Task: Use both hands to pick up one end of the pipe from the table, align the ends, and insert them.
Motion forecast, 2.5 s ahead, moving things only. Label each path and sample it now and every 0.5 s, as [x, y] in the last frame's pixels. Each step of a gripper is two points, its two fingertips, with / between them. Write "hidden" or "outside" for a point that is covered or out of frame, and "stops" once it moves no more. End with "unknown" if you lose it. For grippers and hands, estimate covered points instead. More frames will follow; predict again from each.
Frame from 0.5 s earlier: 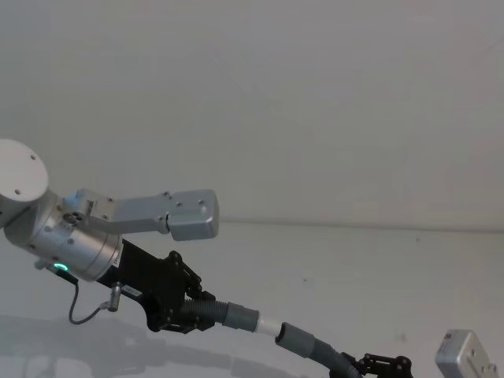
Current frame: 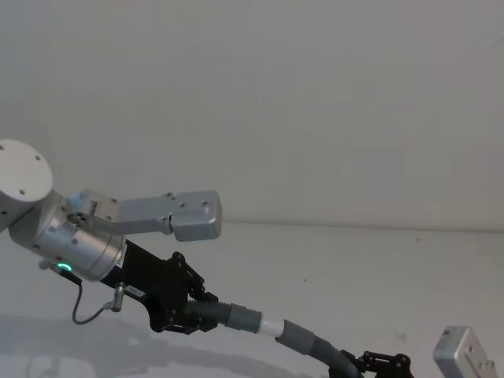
gray hose with white connector: [211, 312] [213, 313] [211, 311] [215, 306] [219, 301] [224, 298]
gray corrugated hose: [326, 353] [324, 350] [324, 345] [323, 339] [323, 336] [324, 335]
robot's left gripper: [215, 308]/[214, 325] [216, 309]/[215, 326] [215, 308]/[213, 325] [220, 303]/[217, 320] [226, 297]/[223, 314] [230, 295]/[228, 312]
robot's right gripper: [329, 371]/[337, 359] [328, 368]/[335, 356] [327, 362]/[334, 350] [326, 355]/[334, 343] stops

